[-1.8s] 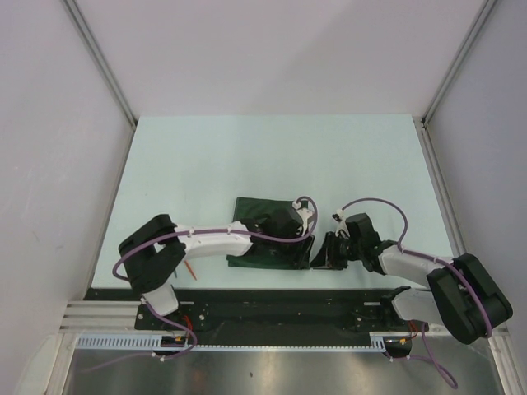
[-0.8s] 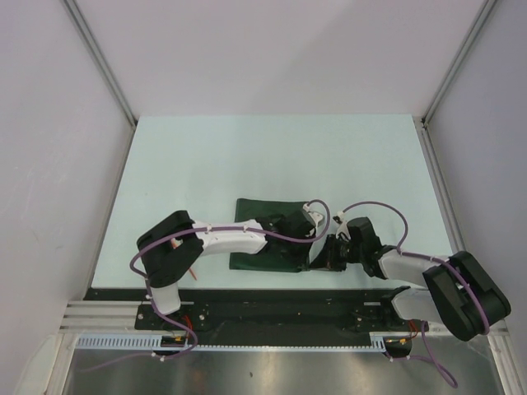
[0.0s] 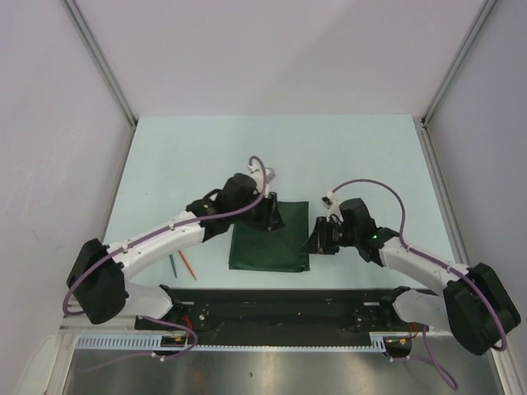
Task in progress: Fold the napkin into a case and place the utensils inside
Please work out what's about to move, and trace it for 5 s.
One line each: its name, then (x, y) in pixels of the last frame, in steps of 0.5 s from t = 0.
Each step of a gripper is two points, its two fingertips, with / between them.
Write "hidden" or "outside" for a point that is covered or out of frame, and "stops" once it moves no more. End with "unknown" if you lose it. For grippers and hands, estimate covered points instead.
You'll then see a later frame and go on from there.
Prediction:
dark green napkin: (271, 235) (271, 235) (271, 235) (271, 235) (274, 233) (280, 225) (281, 222) stops
robot's left gripper: (276, 223)/(285, 225) (244, 220)/(253, 219) (226, 212)/(236, 210) (223, 211)/(234, 209) (225, 211)/(237, 206) (229, 215)/(240, 208) (229, 214)/(238, 208) (232, 203)/(238, 199) (231, 203)/(239, 198) (228, 207)/(240, 199) (225, 211)/(239, 202)
robot's right gripper: (301, 251)/(303, 251) (305, 268)/(307, 268) (308, 247)/(317, 248) (305, 263)/(312, 265) (312, 257)/(312, 257) (322, 234)/(322, 234) (320, 216)/(338, 215) (261, 240)/(278, 233) (249, 257)/(264, 247) (254, 254)/(264, 248) (259, 248)/(259, 248)

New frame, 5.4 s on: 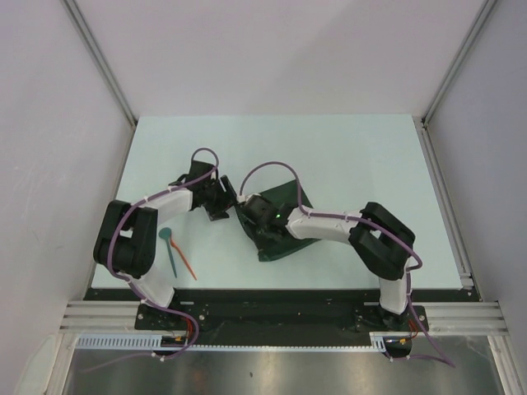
dark green napkin: (281, 220) (284, 218) (287, 216) (288, 216) (290, 217) (293, 217) (294, 218) stops
robot's left gripper: (229, 215)/(243, 206) (232, 214)/(245, 205) (234, 212)/(247, 203) (238, 208)/(248, 201) (244, 201)/(246, 200) (260, 194)/(261, 194) (267, 195)/(268, 194) (273, 194)/(274, 194) (275, 196)/(277, 195) (278, 195)/(280, 195) (281, 194)/(282, 193)
robot's right gripper: (260, 246)/(260, 246) (262, 236)/(262, 236) (267, 227)/(267, 227) (270, 225)/(270, 225) (276, 230)/(276, 230) (287, 233)/(287, 233) (292, 234)/(292, 234) (293, 237)/(293, 237) (295, 239)/(295, 239) (296, 240)/(297, 240) (298, 236)/(309, 235)

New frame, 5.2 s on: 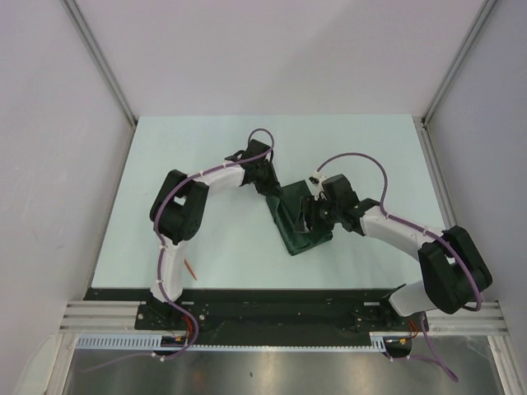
robot's left gripper: (281, 193)/(282, 193) (281, 195)/(284, 193) (276, 184)/(288, 180) (274, 199)/(275, 199) (276, 201)/(276, 201) (274, 197)/(278, 195) (269, 191)/(270, 190) (269, 195)/(273, 193) (265, 191)/(270, 190) (270, 187)/(274, 187) (269, 196)/(273, 196)
robot's right gripper: (295, 230)/(307, 228) (295, 242)/(295, 242) (292, 245)/(292, 245) (286, 212)/(289, 212) (280, 192)/(282, 193) (284, 191)/(285, 191) (284, 189)/(286, 190) (284, 189)/(290, 190) (286, 213)/(291, 213) (290, 229)/(292, 229) (295, 226)/(297, 226)

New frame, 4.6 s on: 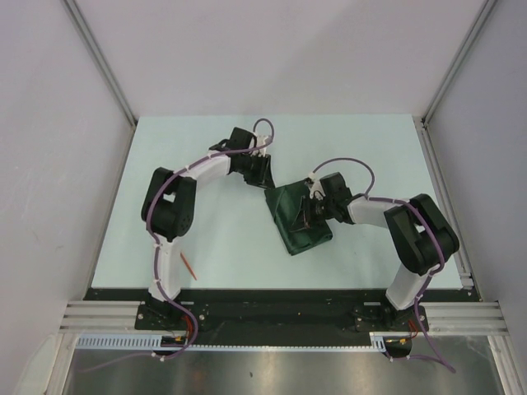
dark green napkin: (298, 217) (298, 217) (298, 217) (298, 217) (298, 217) (297, 217) (293, 217) (290, 218) (287, 219) stops
robot's left gripper: (270, 187)/(274, 188) (273, 193)/(278, 193) (313, 213)/(321, 216) (319, 226)/(329, 231) (317, 233)/(328, 240) (320, 234)/(323, 236) (314, 237)/(314, 237) (311, 234)/(311, 234) (306, 232)/(306, 232) (303, 231)/(303, 231) (298, 228)/(298, 228)
robot's right gripper: (291, 229)/(293, 230) (301, 221)/(306, 222) (330, 226)/(347, 234) (337, 229)/(351, 239) (343, 223)/(356, 234) (336, 217)/(349, 226) (321, 218)/(334, 227) (313, 218)/(326, 227) (305, 217)/(316, 225) (300, 216)/(311, 224) (299, 215)/(308, 223)

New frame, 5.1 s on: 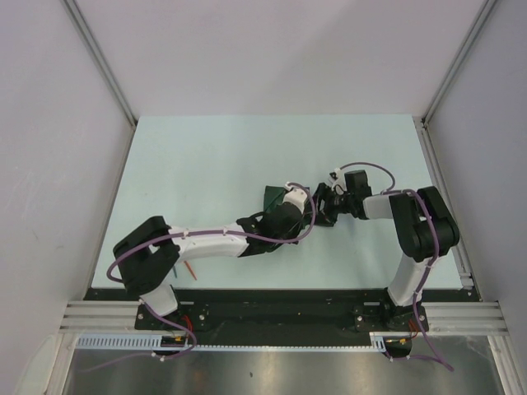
robot's left gripper: (297, 227)/(297, 227) (294, 228)/(294, 228) (293, 234)/(293, 234) (295, 240)/(295, 240) (295, 248)/(303, 254) (276, 206)/(278, 206) (269, 204)/(269, 204) (272, 206)/(272, 206) (267, 207)/(269, 207) (274, 216)/(281, 215) (280, 225)/(287, 225)
robot's right gripper: (298, 214)/(307, 222) (302, 203)/(308, 209) (304, 204)/(306, 206) (304, 203)/(304, 203) (304, 202)/(304, 202) (302, 202)/(302, 202) (297, 203)/(297, 203) (277, 201)/(277, 201) (271, 202)/(271, 202) (268, 205)/(268, 205) (268, 209)/(268, 209)

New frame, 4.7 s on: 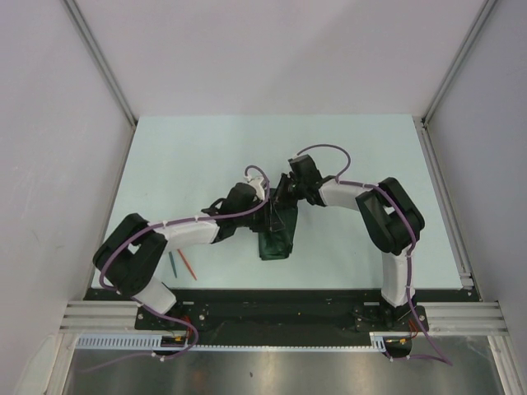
robot's left gripper: (277, 225)/(284, 225) (284, 225)/(288, 225) (284, 221)/(292, 224) (288, 229)/(295, 233) (278, 222)/(288, 227) (256, 227)/(275, 233) (262, 225)/(286, 233) (263, 227)/(289, 231) (266, 231)/(278, 233) (264, 236)/(267, 236) (262, 238)/(263, 238)
robot's right gripper: (267, 206)/(267, 206) (268, 208)/(268, 208) (267, 208)/(267, 208) (268, 212)/(268, 212) (266, 205)/(266, 205) (263, 204)/(263, 204) (262, 204)/(262, 204) (261, 205)/(261, 205) (262, 205)/(262, 205) (262, 200)/(266, 205) (280, 194)/(291, 198)

